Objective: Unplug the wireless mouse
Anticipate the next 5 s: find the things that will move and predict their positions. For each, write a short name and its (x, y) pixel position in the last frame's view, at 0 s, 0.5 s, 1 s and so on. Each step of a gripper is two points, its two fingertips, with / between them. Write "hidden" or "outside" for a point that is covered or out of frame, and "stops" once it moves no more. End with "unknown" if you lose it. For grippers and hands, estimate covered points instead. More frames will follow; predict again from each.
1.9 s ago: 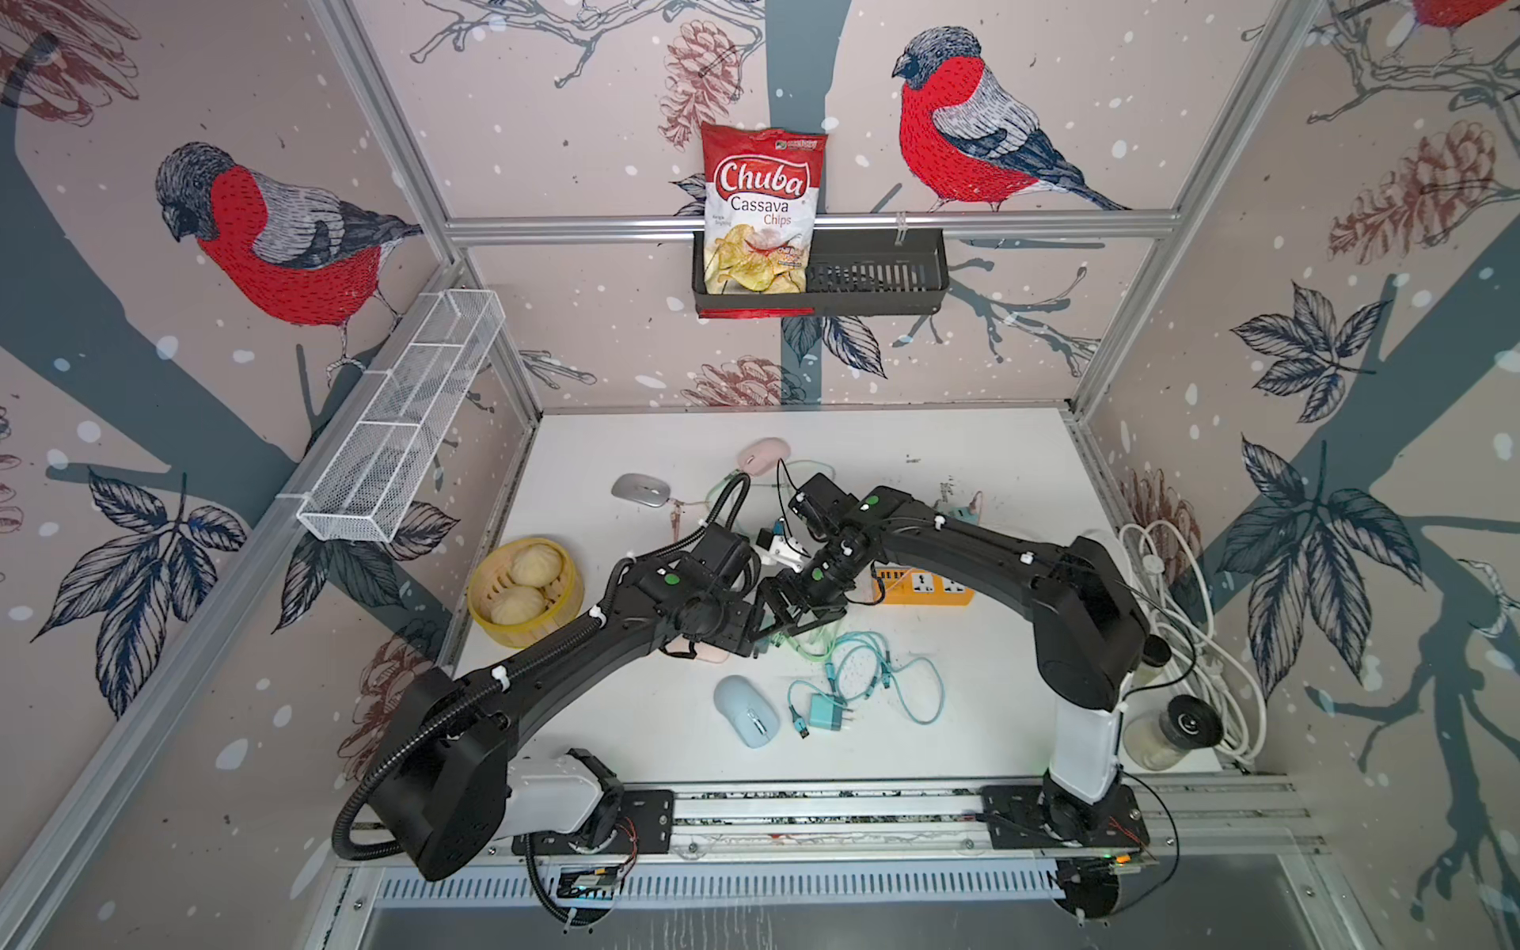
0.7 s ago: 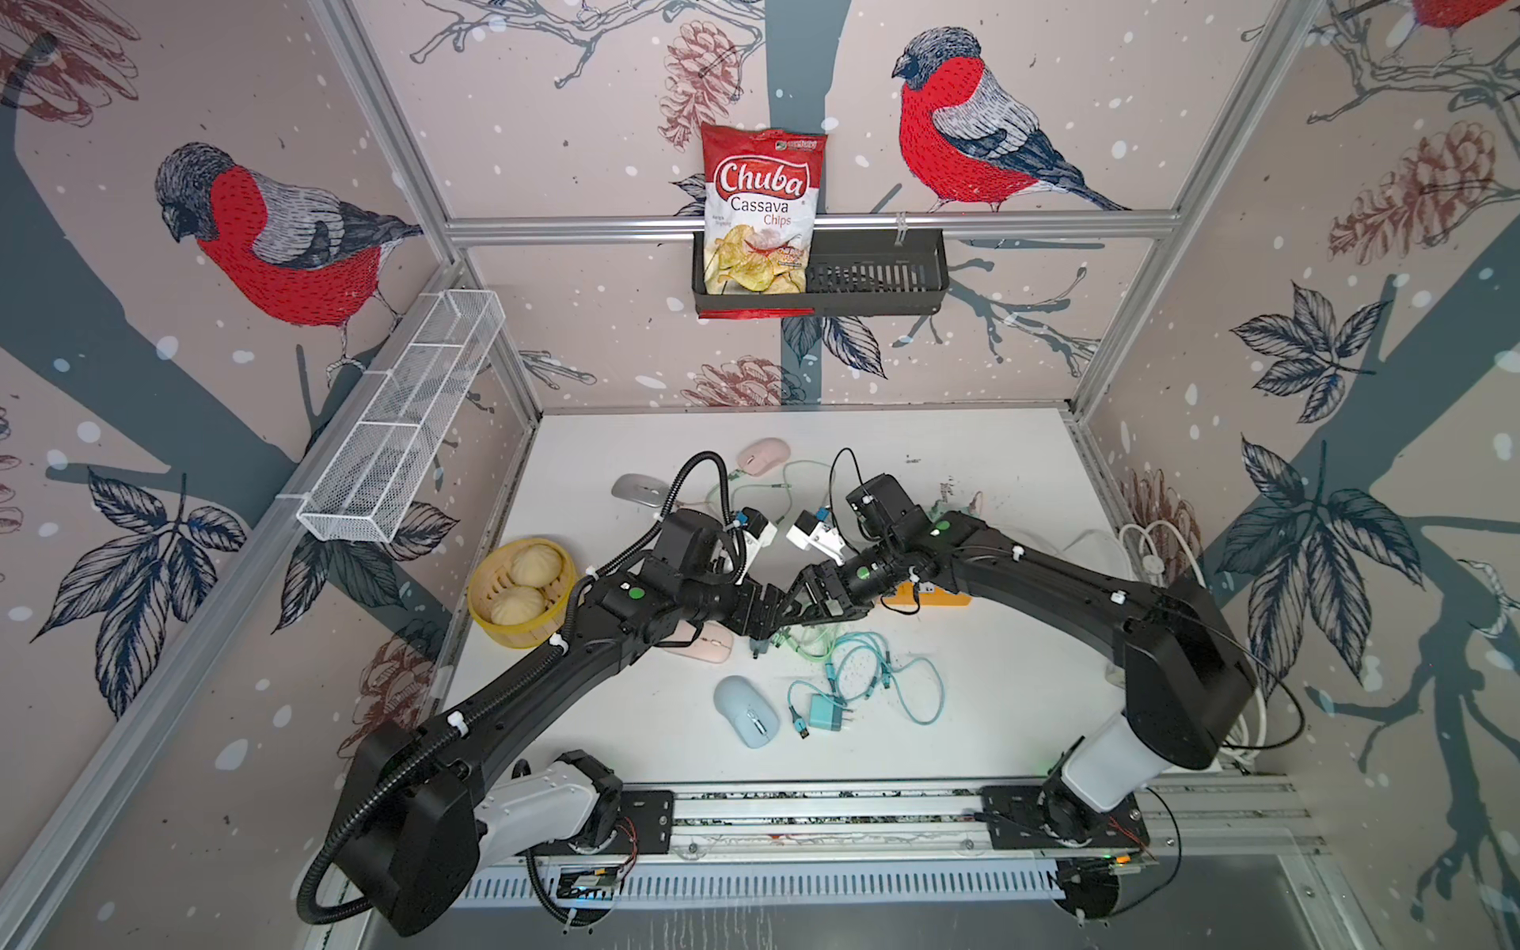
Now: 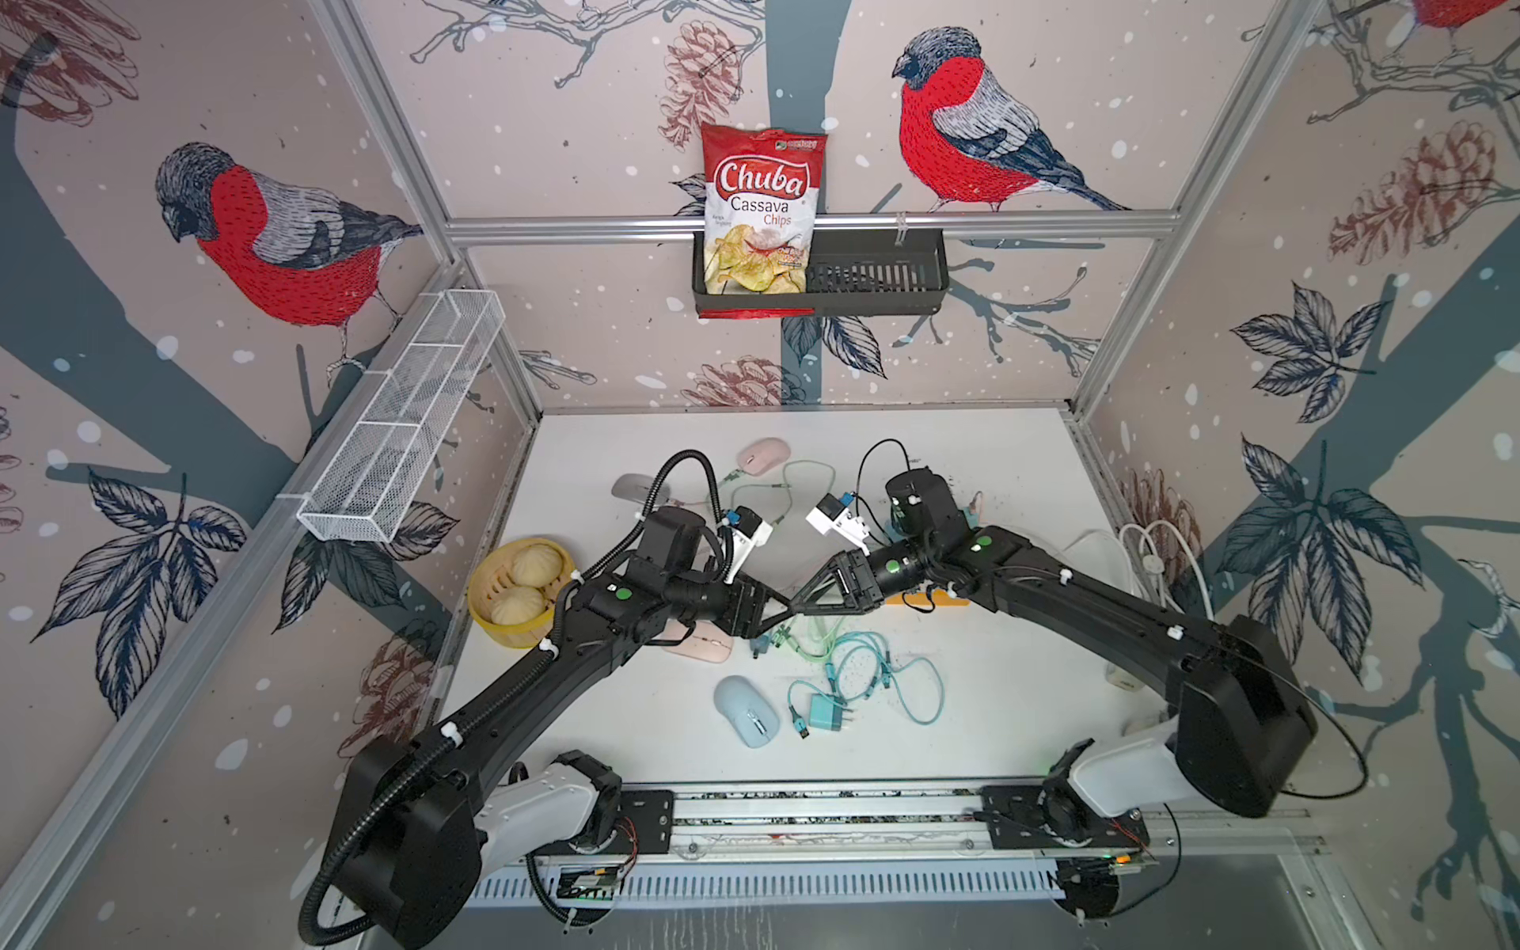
robot's left gripper: (770, 593)/(795, 608) (783, 593)/(794, 612) (773, 574)/(791, 619) (782, 572)/(794, 618) (803, 578)/(804, 581) (796, 580)/(796, 583) (789, 567)/(804, 621) (677, 468)/(733, 484) (633, 495)/(667, 476) (627, 504)/(661, 486) (626, 506)/(660, 489)
robot's right gripper: (792, 608)/(803, 611) (792, 605)/(797, 609) (794, 613)/(794, 615) (798, 626)/(790, 627) (809, 633)/(795, 630) (847, 701)/(816, 675) (866, 549)/(869, 546) (818, 502)/(838, 502) (701, 510)/(716, 502) (704, 521)/(719, 511) (707, 514)/(708, 513)

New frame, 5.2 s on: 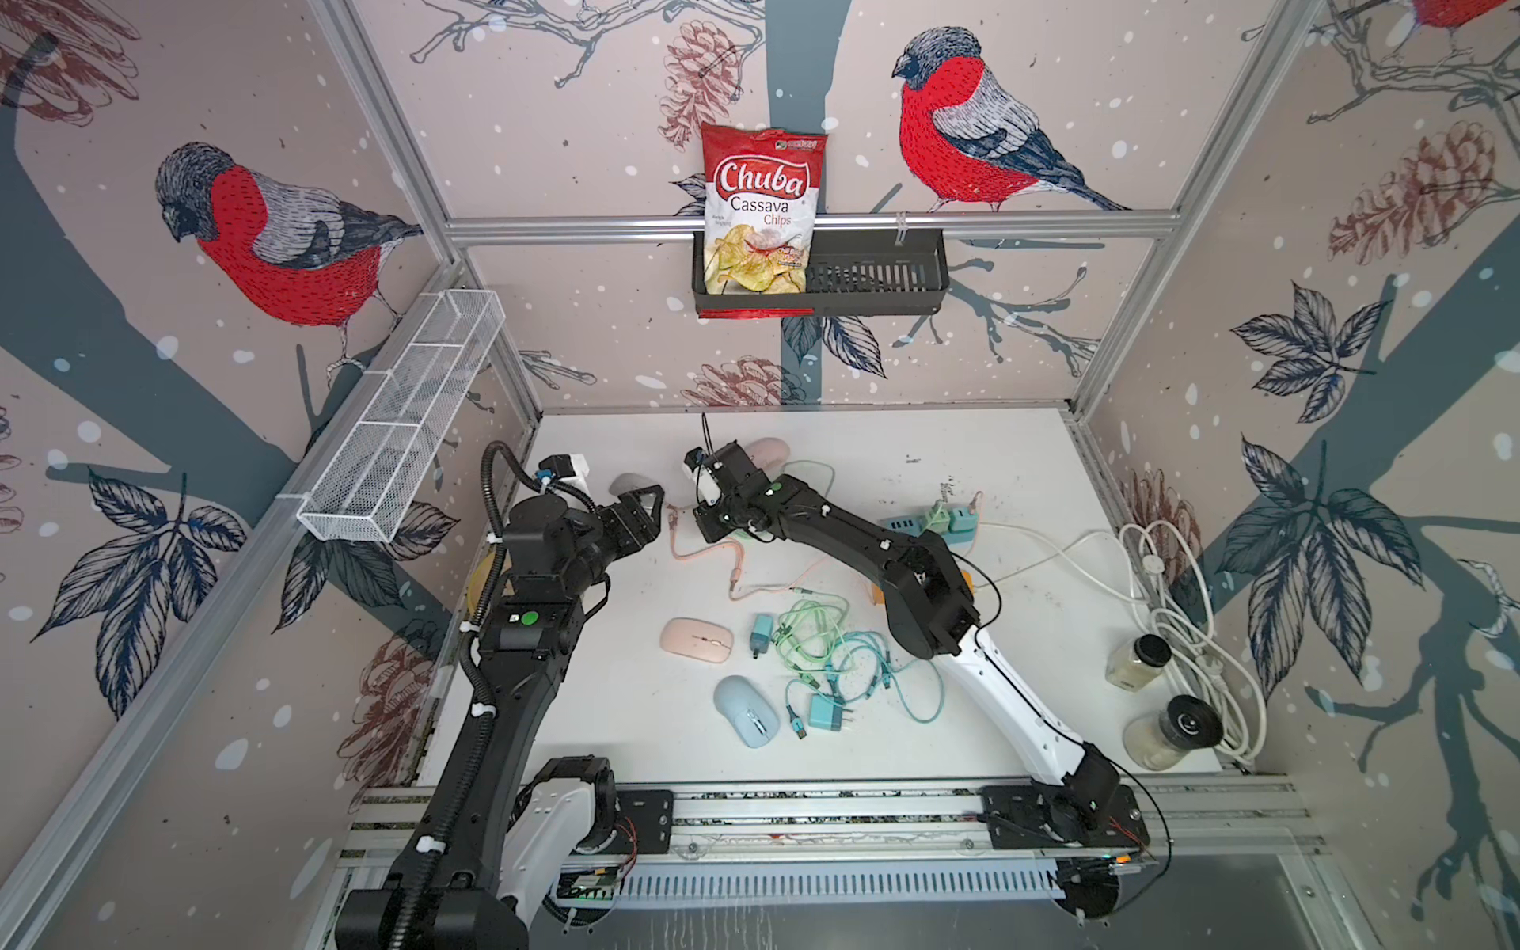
gray wireless mouse: (641, 489) (746, 530) (760, 513) (822, 537) (817, 544) (803, 532) (793, 537) (800, 532) stops
pink charging cable: (722, 553) (739, 541) (805, 537) (872, 553) (855, 563) (857, 575) (853, 587) (862, 596) (874, 603) (881, 601) (905, 594)
robot's left gripper: (624, 506)/(659, 489) (634, 512)/(671, 498) (702, 502)/(746, 526) (754, 479)/(801, 520) (807, 484)/(856, 537) (804, 494)/(837, 526) (798, 507)/(828, 542) (786, 520)/(813, 552) (790, 532)/(815, 566) stops
robot's right gripper: (696, 518)/(698, 517) (699, 472)/(700, 471) (767, 453)/(769, 452) (827, 466)/(828, 466) (841, 471)/(841, 470) (854, 463)/(855, 462) (868, 474)/(875, 462) (867, 542)/(873, 530) (852, 518)/(856, 513) (834, 509)/(835, 508) (901, 460)/(902, 459)

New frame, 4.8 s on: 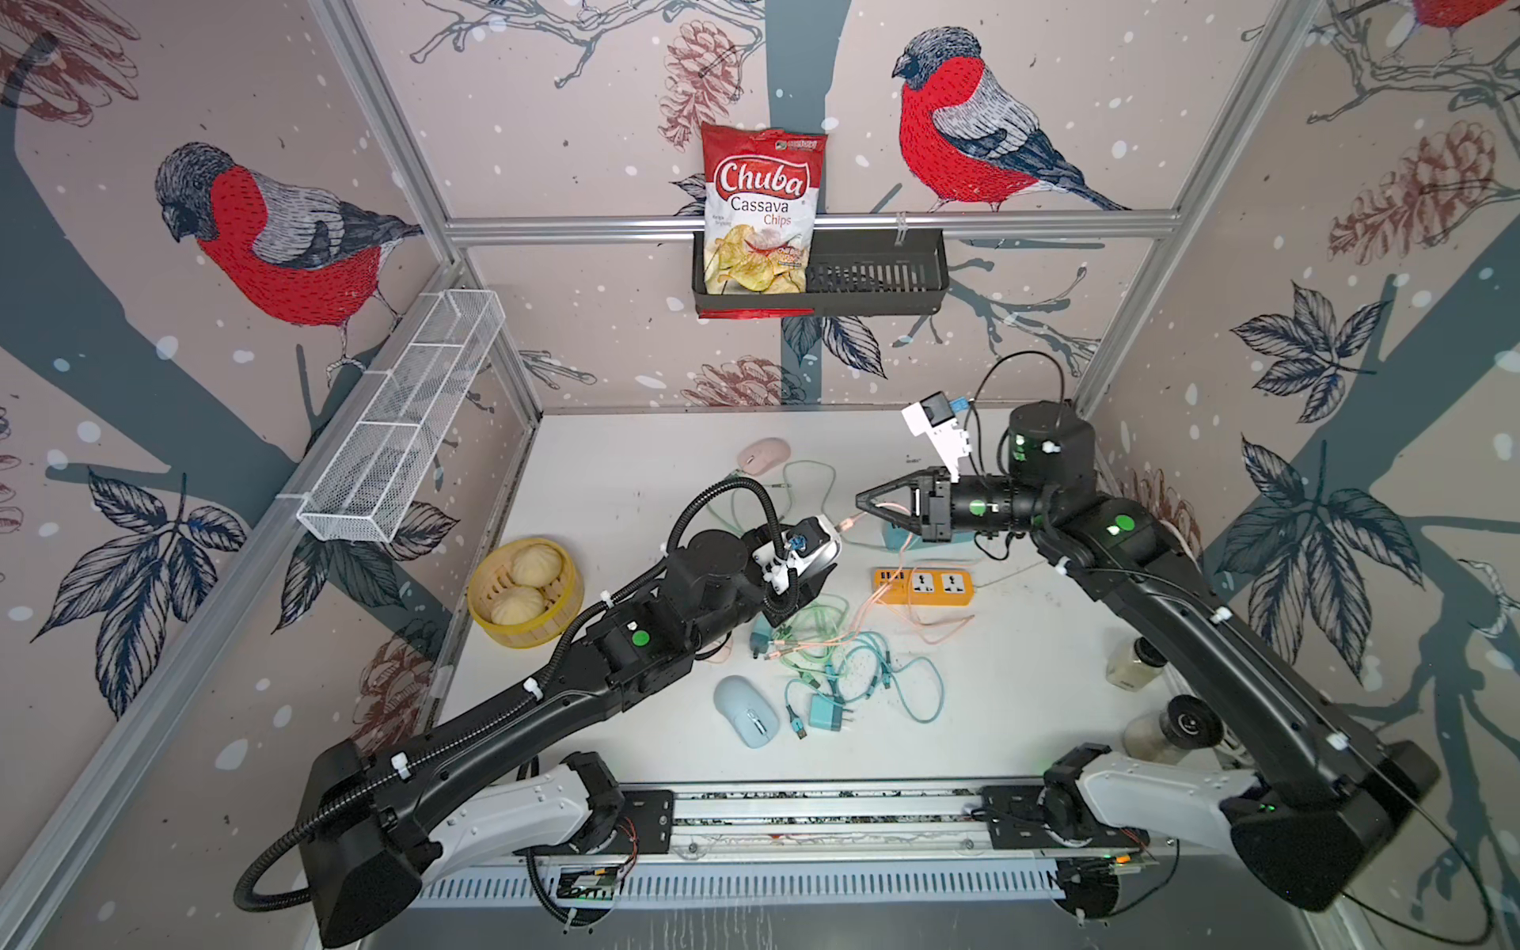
gray wireless mouse: (805, 541) (805, 544) hidden hidden hidden (667, 539) stops
pink charging cable: (888, 596) (922, 594) (928, 610) (925, 620) (925, 618) (919, 621) (907, 629) stops
robot's left gripper: (804, 529)/(829, 564) (778, 522)/(805, 550) (655, 510)/(687, 509) (657, 546)/(687, 544) (641, 536)/(695, 532) (693, 472)/(735, 484) (728, 477)/(762, 496) (847, 478)/(876, 493) (879, 473)/(899, 502) stops
robot's right gripper: (862, 495)/(862, 495) (902, 468)/(902, 468) (903, 493)/(904, 492) (908, 498)/(908, 497) (907, 498)/(907, 497) (868, 500)/(887, 497) (984, 482)/(1028, 510) (958, 517)/(990, 532) (955, 504)/(976, 510) stops

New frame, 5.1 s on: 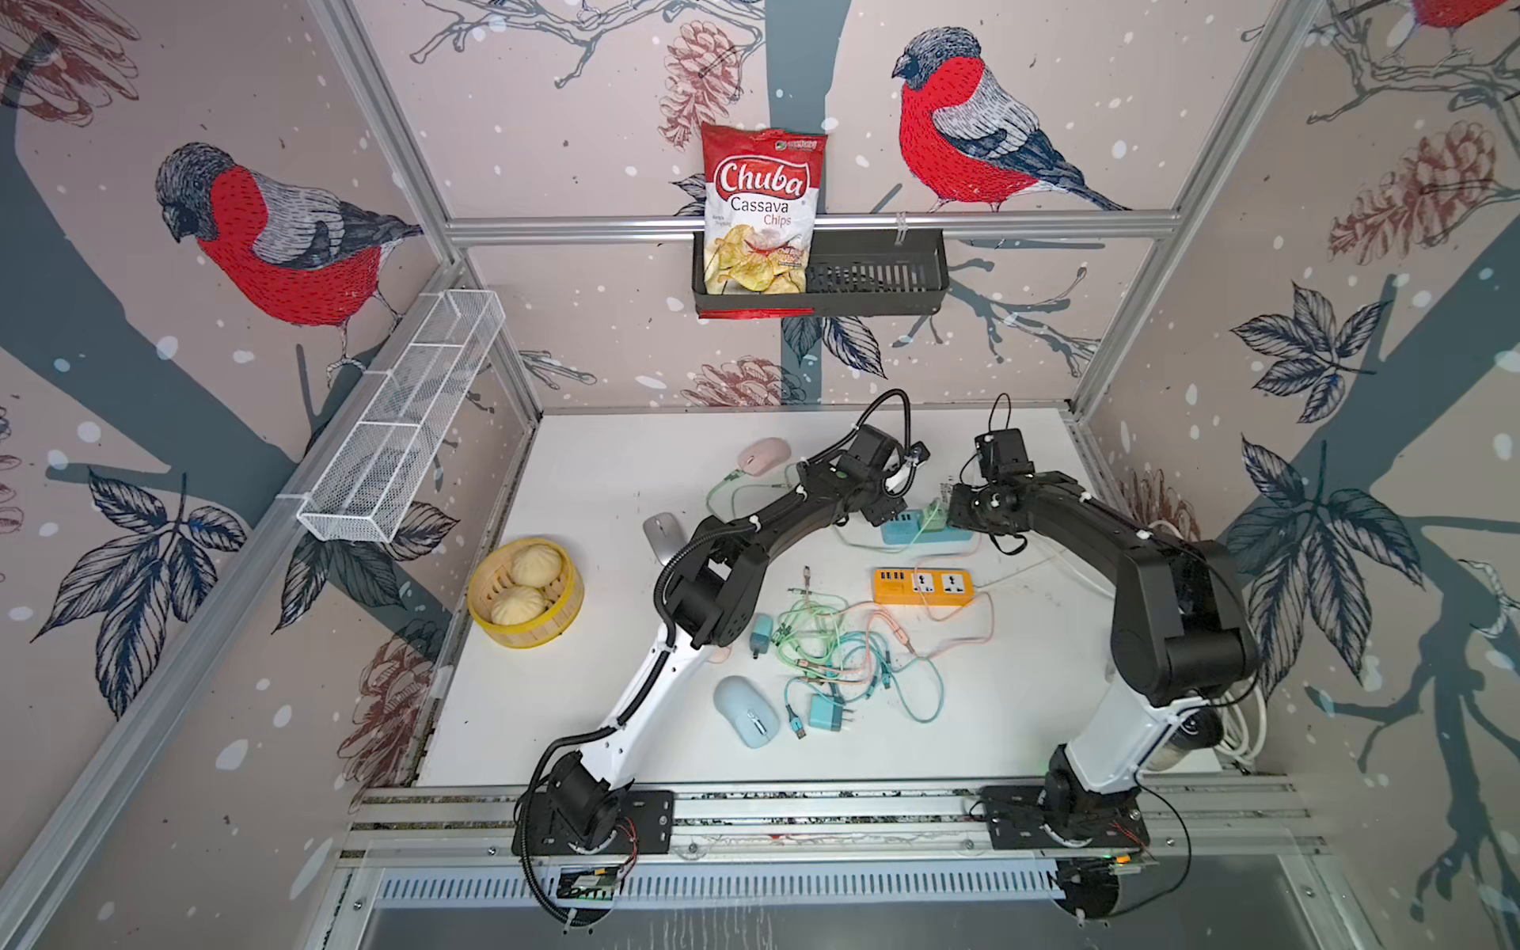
teal USB charger plug: (957, 513) (957, 513) (957, 513) (953, 498) (947, 480) (926, 473) (856, 503) (840, 501) (836, 499) (832, 497) hidden
robot's left gripper: (876, 470)/(898, 505) (877, 475)/(901, 510) (885, 484)/(905, 516) (883, 484)/(904, 517) (871, 456)/(898, 493) (844, 446)/(872, 498) (843, 466)/(859, 523) (852, 480)/(857, 502) (848, 475)/(854, 495) (818, 478)/(824, 497) (819, 484)/(825, 503)
robot's right gripper: (951, 513)/(973, 518) (951, 513)/(973, 518) (951, 512)/(973, 517) (944, 499)/(967, 503) (974, 467)/(998, 472) (919, 468)/(938, 469) (843, 511)/(856, 506) (840, 503)/(854, 498) (843, 502)/(856, 495) (867, 498)/(880, 492) (849, 505)/(856, 501)

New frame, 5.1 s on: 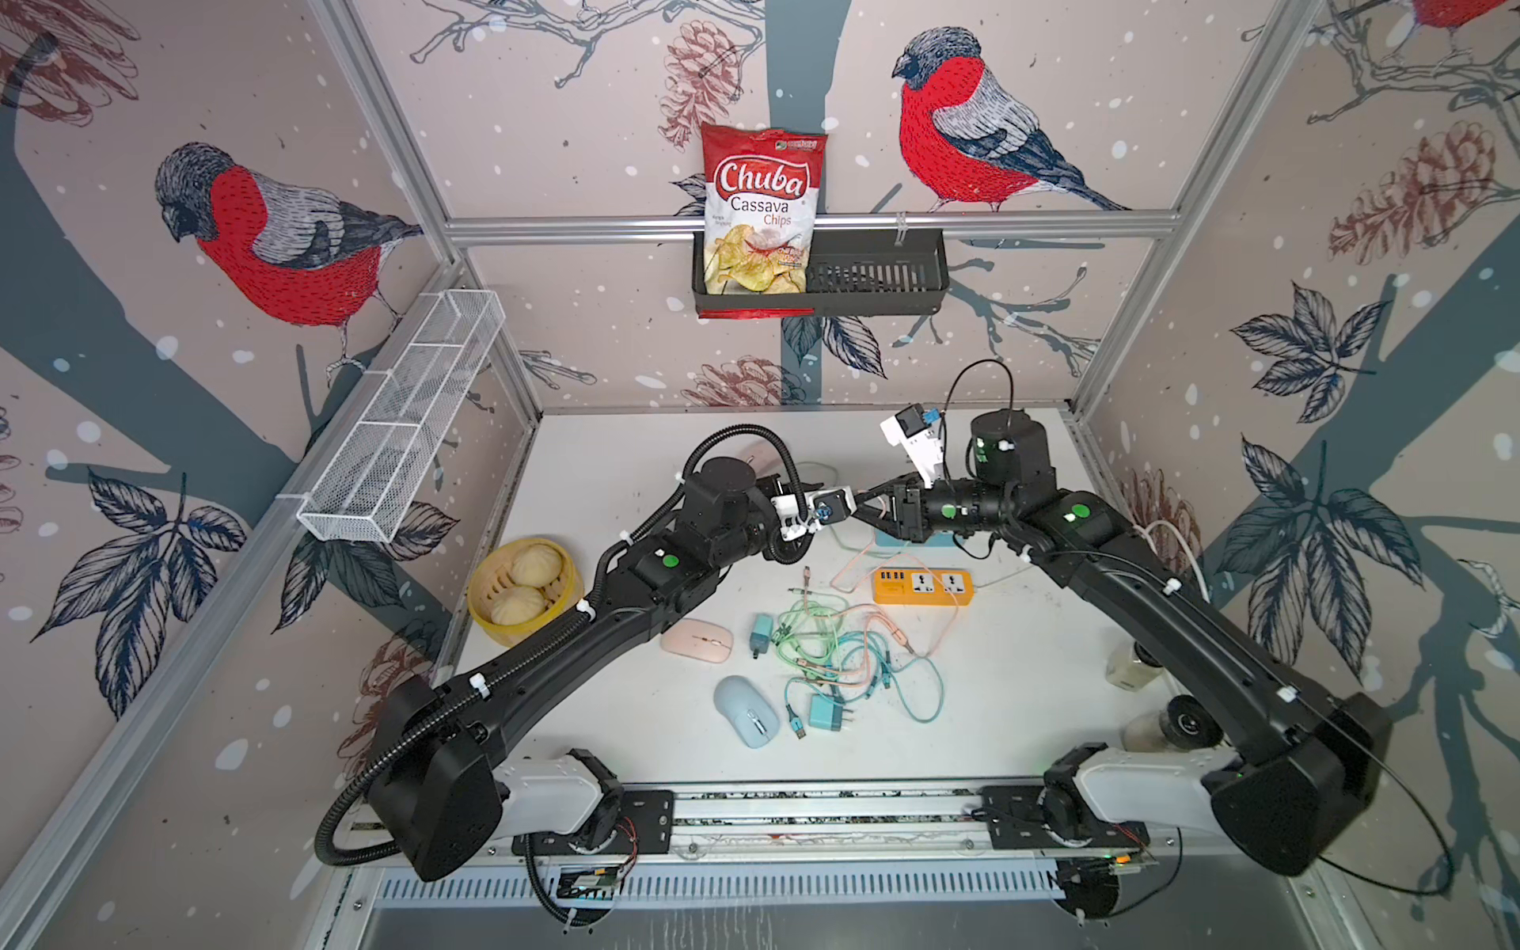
pink charging cable: (898, 615) (898, 615) (900, 615) (901, 615) (903, 615) (903, 615) (904, 614) (912, 610) (929, 598) (926, 607) (926, 594)
robot's left gripper: (821, 485)/(827, 505) (828, 489)/(834, 509) (808, 497)/(815, 516) (766, 533)/(774, 548) (743, 553)/(753, 564) (735, 550)/(755, 570) (814, 484)/(835, 521) (883, 515)/(896, 567) (916, 542)/(916, 547) (863, 438)/(867, 449) (878, 489)/(898, 557)
robot's right gripper: (846, 506)/(853, 502) (845, 500)/(845, 500) (881, 482)/(883, 481) (886, 492)/(888, 491) (889, 501)/(891, 500) (890, 499)/(892, 498) (890, 492)/(892, 491) (944, 443)/(946, 442) (973, 437)/(975, 436) (963, 466)/(965, 466) (979, 442)/(981, 441)

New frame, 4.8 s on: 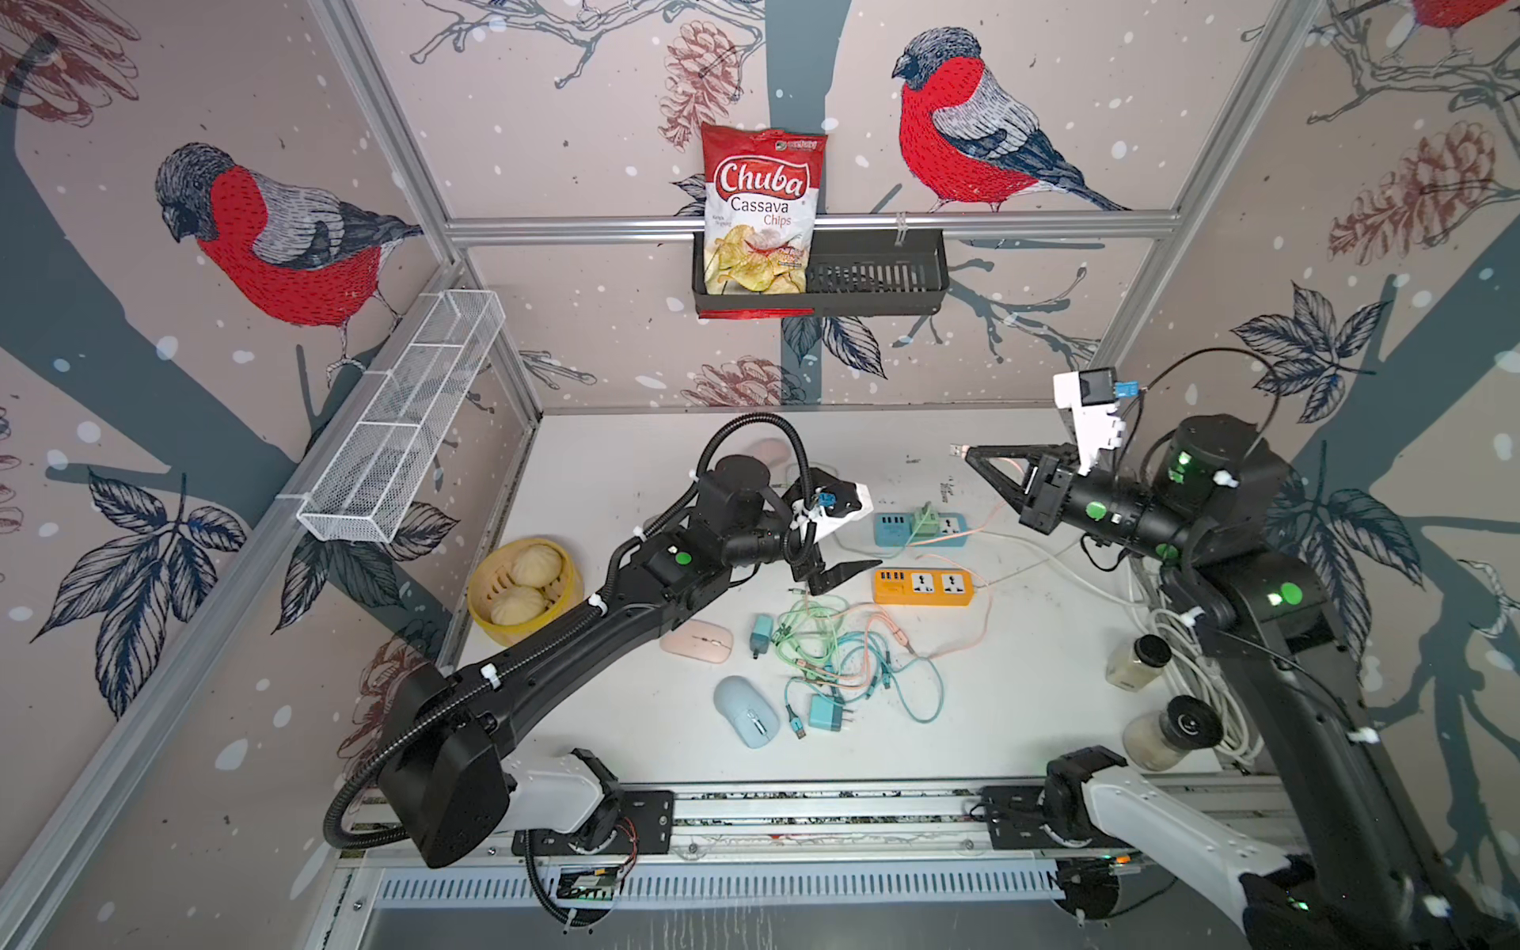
pink charging cable: (924, 601) (929, 584) (929, 584) (919, 587) (817, 528) (698, 514) hidden (660, 439) hidden (659, 492) (652, 494)
robot's left gripper: (859, 490)/(879, 560) (905, 501)/(919, 569) (936, 538)/(943, 576) (943, 543)/(944, 547) (815, 315)/(818, 318) (601, 236)/(605, 237) (539, 240)/(543, 241) (586, 348)/(589, 348) (578, 435)/(582, 435) (571, 451)/(609, 454) (570, 422)/(642, 423)
robot's right gripper: (969, 453)/(971, 452) (982, 440)/(983, 438) (989, 439)/(990, 437) (997, 437)/(998, 436) (983, 467)/(1021, 462) (965, 458)/(1000, 453) (938, 449)/(971, 443) (926, 460)/(961, 453) (920, 468)/(955, 461) (911, 476)/(947, 470) (810, 496)/(840, 490)

